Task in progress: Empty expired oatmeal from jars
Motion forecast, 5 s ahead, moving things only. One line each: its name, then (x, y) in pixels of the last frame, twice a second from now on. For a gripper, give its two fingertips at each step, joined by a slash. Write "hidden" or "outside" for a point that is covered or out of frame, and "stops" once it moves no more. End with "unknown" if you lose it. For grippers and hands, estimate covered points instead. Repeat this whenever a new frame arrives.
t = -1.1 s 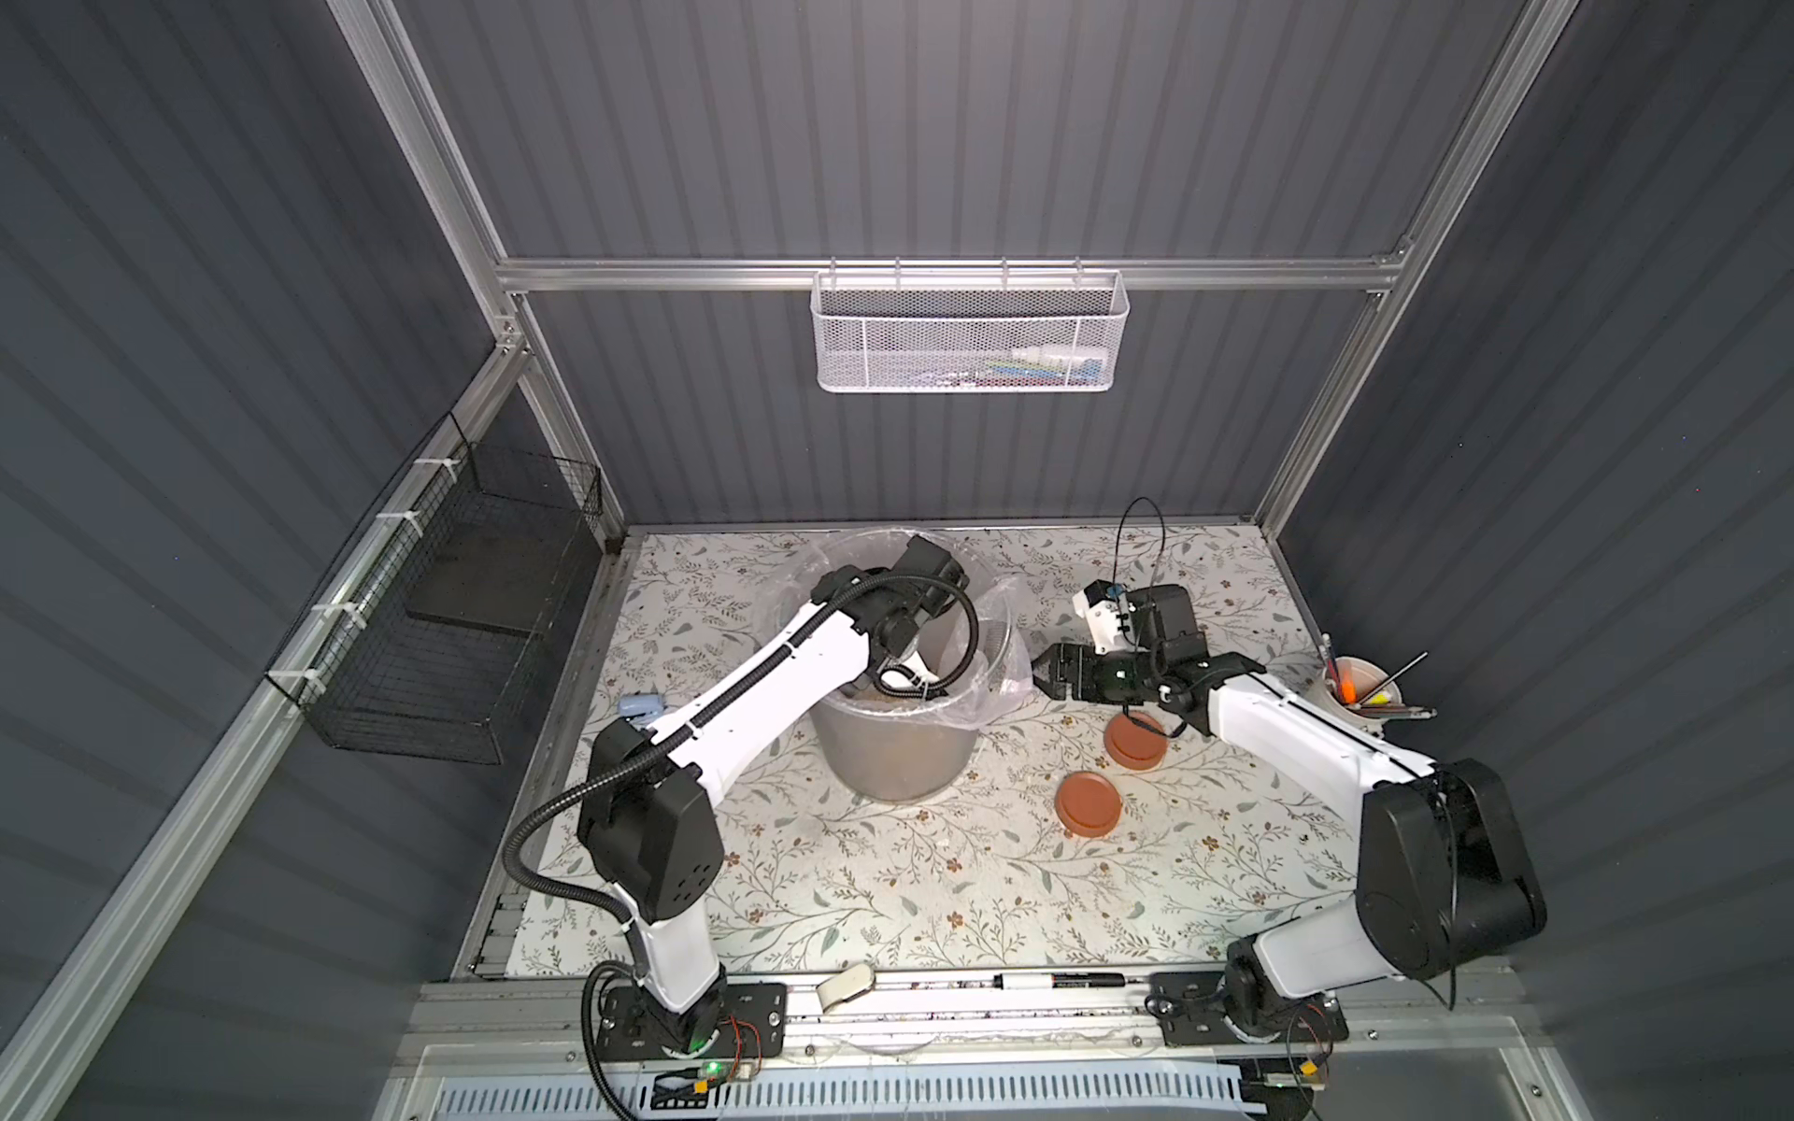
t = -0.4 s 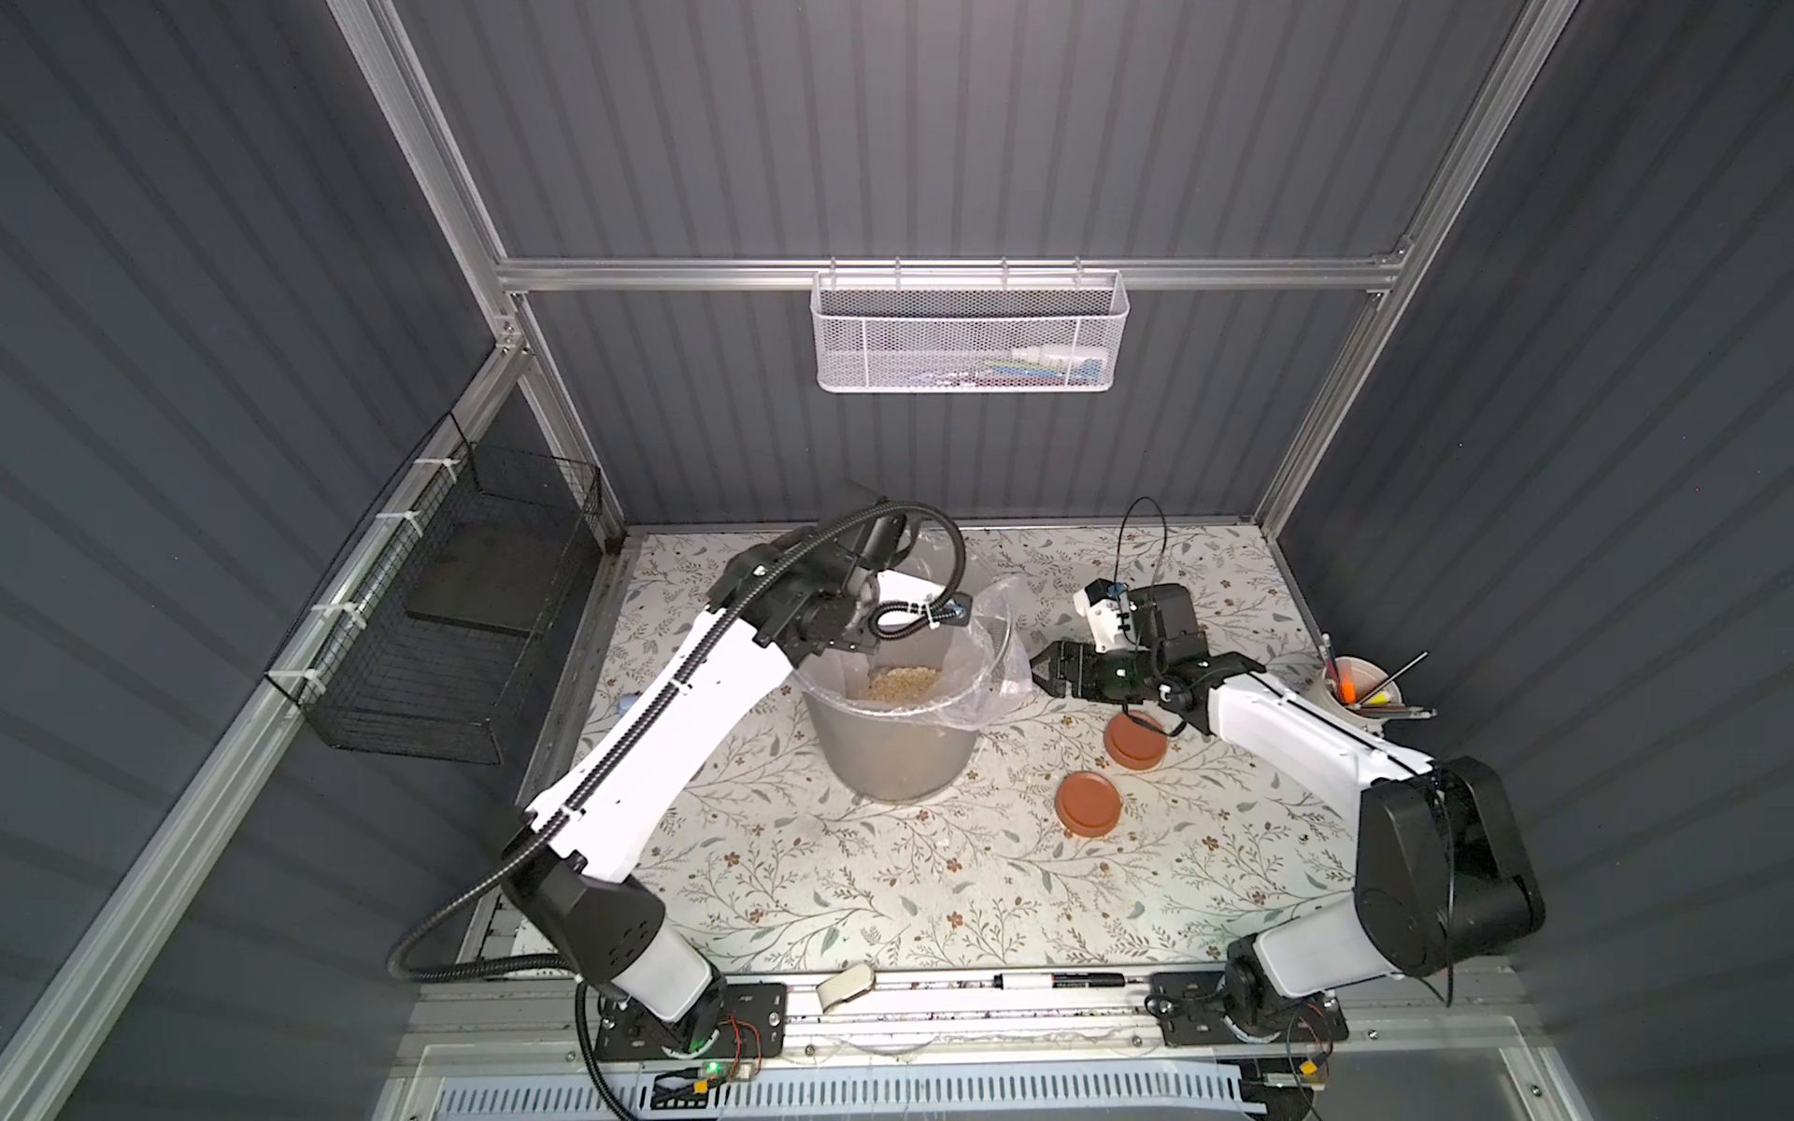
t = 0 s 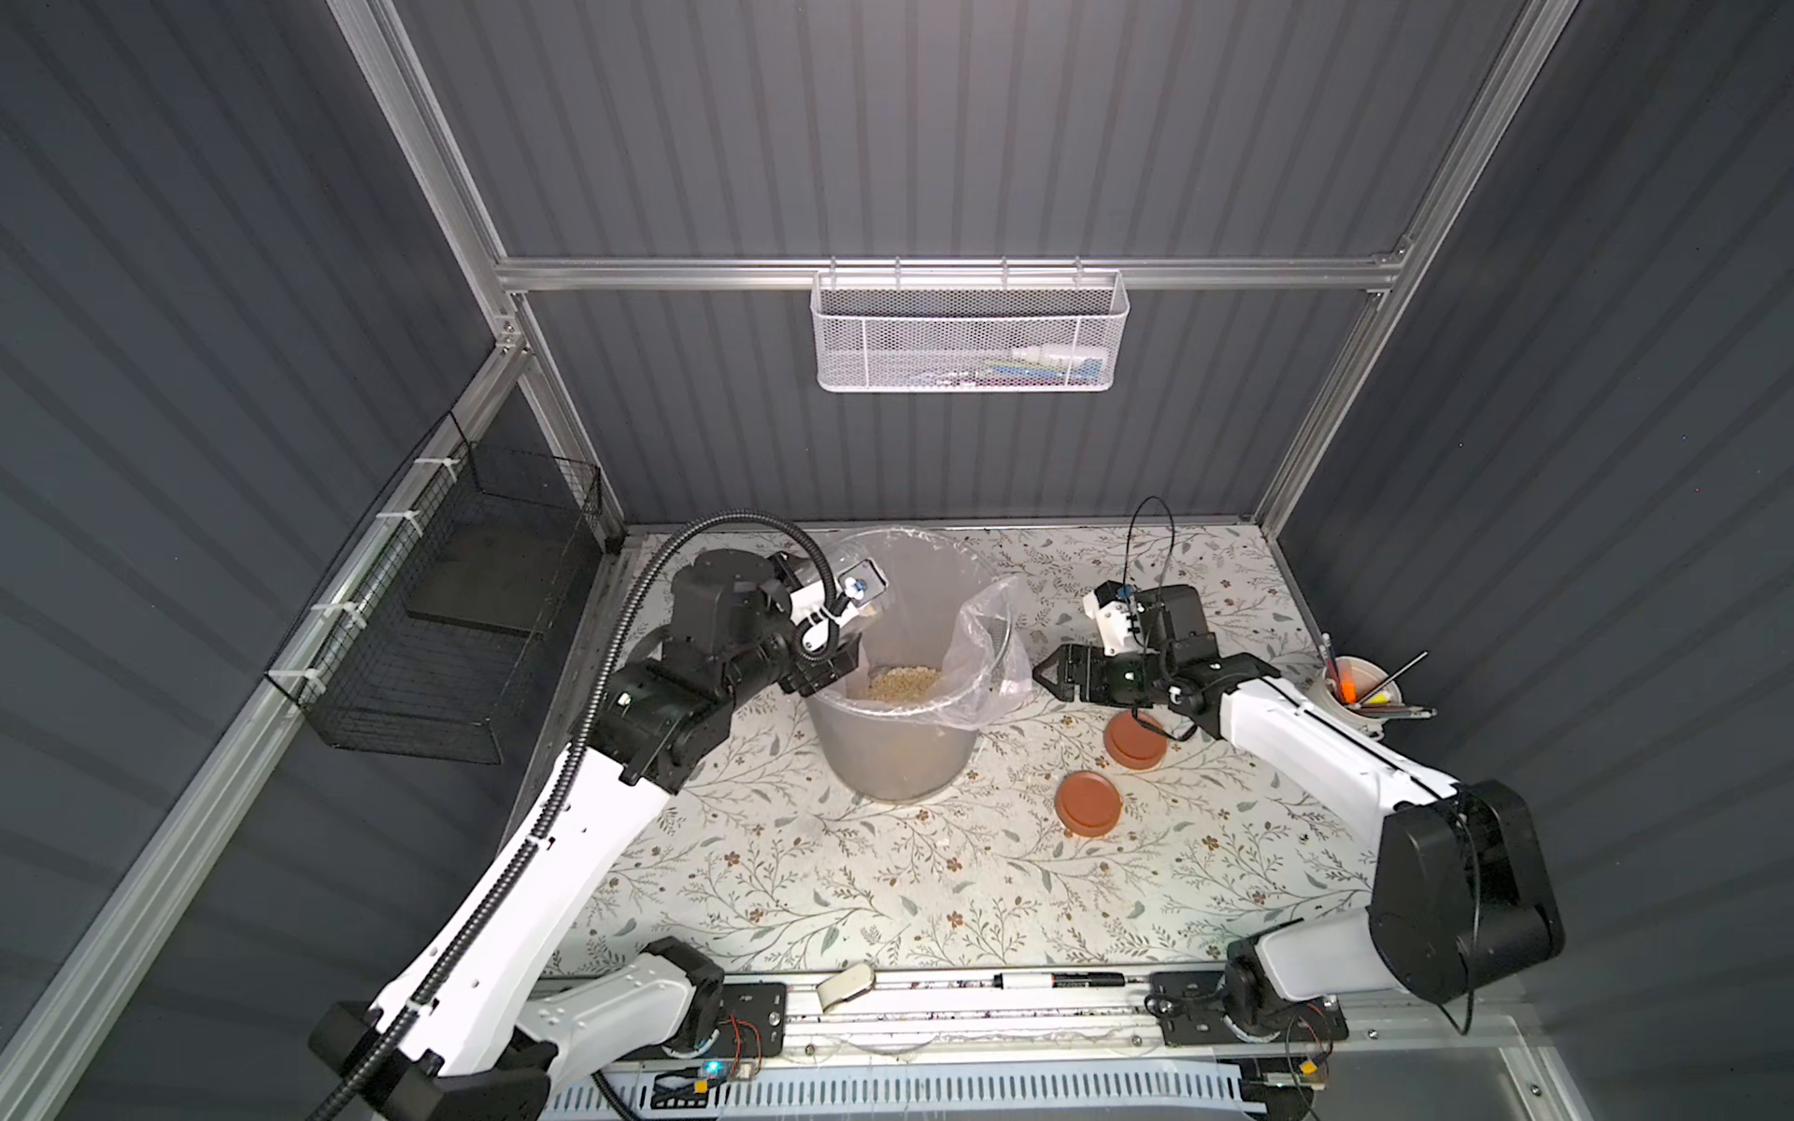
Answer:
clear glass jar: (852, 603) (839, 641) (813, 691) (797, 733) (816, 740) (839, 753) (860, 777) (872, 782) stops
grey bin with plastic liner: (900, 667) (901, 663) (902, 659) (904, 654) (911, 645) (910, 640) (904, 630) stops
left gripper: (838, 589)/(861, 647) (817, 633)/(854, 678) (787, 688)/(838, 717) (766, 733)/(828, 750) (786, 740)/(849, 761) (810, 753)/(873, 778) (836, 770)/(895, 809) (848, 776)/(909, 820) stops
right gripper: (1034, 661)/(1040, 689) (1044, 658)/(1051, 687) (1054, 654)/(1063, 684) (1060, 657)/(1075, 689) (1048, 690)/(1082, 729) (965, 722)/(1024, 752) (901, 765)/(970, 772) (889, 789)/(950, 801) (877, 793)/(936, 807) stops

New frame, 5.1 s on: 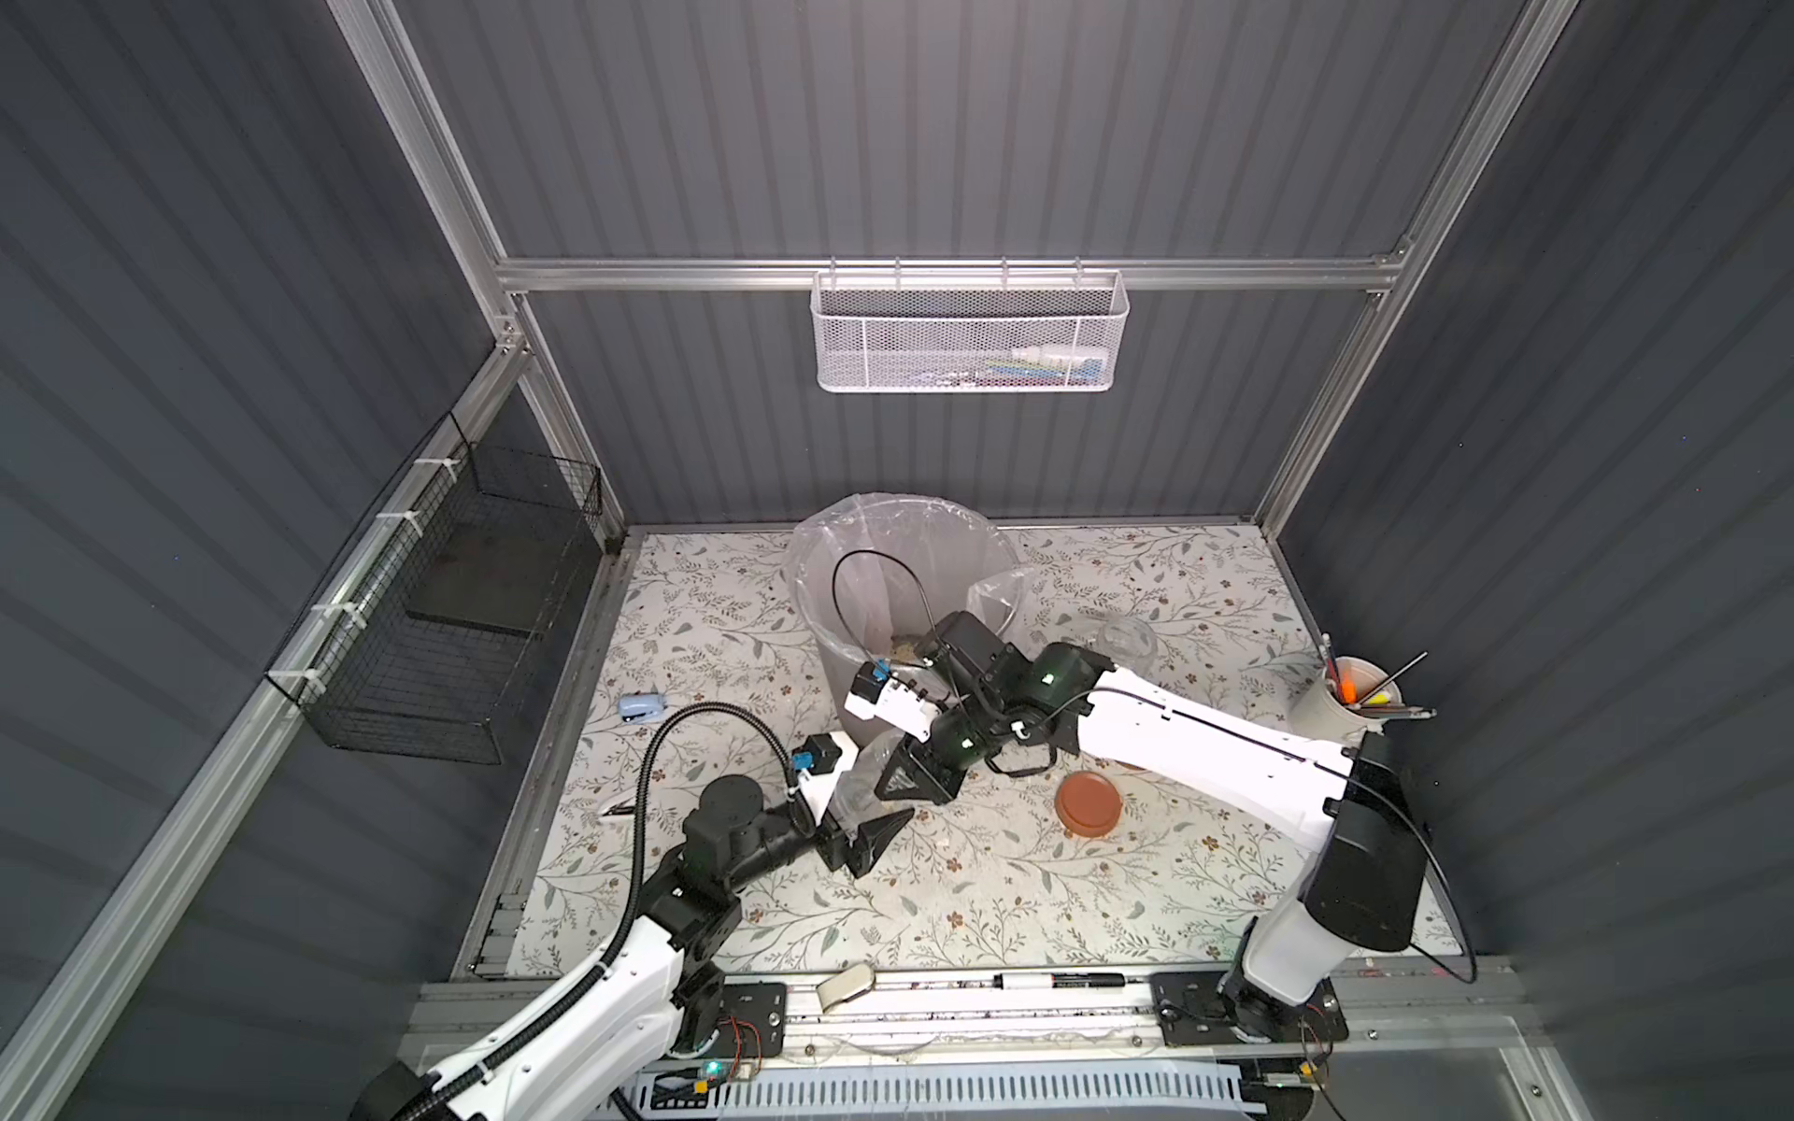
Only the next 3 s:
clear glass jar: (880, 776) (970, 745) (1032, 735) (1074, 729) stops
left gripper: (849, 768)/(914, 810) (824, 751)/(886, 771) (801, 731)/(864, 745) (768, 713)/(839, 721) (719, 699)/(807, 698) (675, 709)/(768, 698) (675, 703)/(760, 692)
right gripper: (875, 785)/(928, 802) (933, 762)/(973, 788) (996, 744)/(1030, 769) (1034, 729)/(1064, 753) (1025, 720)/(1054, 743) (1056, 672)/(1076, 705) (1137, 671)/(1138, 709)

